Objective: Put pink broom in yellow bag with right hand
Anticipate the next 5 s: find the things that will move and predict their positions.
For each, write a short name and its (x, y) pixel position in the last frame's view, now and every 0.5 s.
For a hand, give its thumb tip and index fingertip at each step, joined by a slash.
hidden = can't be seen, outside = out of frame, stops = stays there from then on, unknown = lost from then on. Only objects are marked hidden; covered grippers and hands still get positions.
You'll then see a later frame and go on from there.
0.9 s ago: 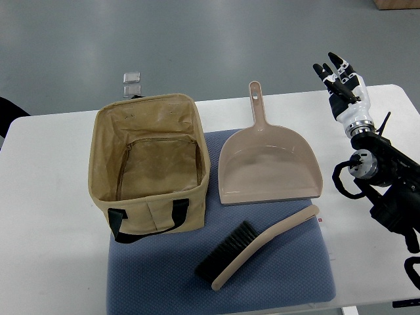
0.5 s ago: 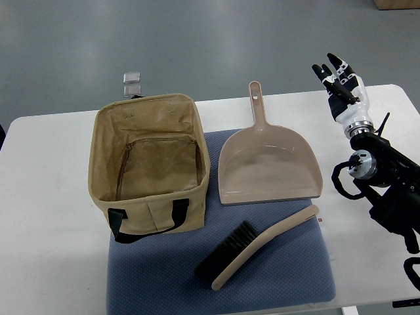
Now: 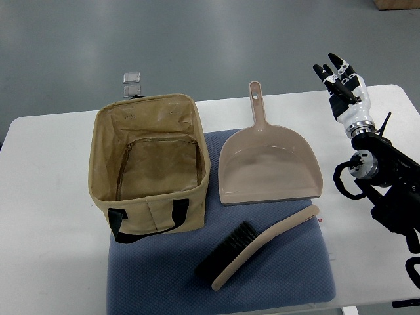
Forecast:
white and black five-fingered robot hand: (326, 81)/(315, 66) (336, 75)/(325, 60) (303, 82)/(312, 56) (306, 152)/(293, 132) (303, 201)/(276, 186) (291, 225)/(264, 212) (288, 237)/(260, 224) (289, 232)/(262, 219) (287, 229)/(265, 218) (283, 226)/(265, 220) (279, 224)/(264, 221)

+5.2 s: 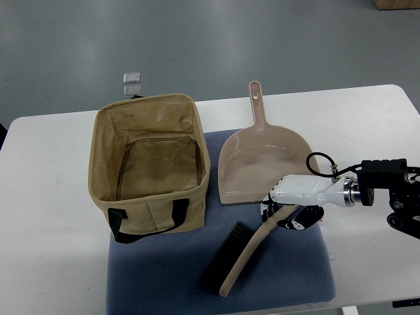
pink broom with black bristles: (249, 246) (249, 247) (249, 248) (251, 250) (257, 236) (267, 197) (270, 132) (224, 106) (162, 123) (154, 153) (156, 162)
white and black five-fingered robot hand: (278, 224)/(264, 221) (279, 226)/(264, 222) (279, 227)/(264, 224) (279, 225)/(264, 222) (285, 209)/(271, 206) (301, 173)/(286, 169) (307, 109)/(293, 102) (261, 82)/(247, 76) (197, 95)/(182, 90) (190, 110)/(171, 97) (204, 87)/(188, 66)

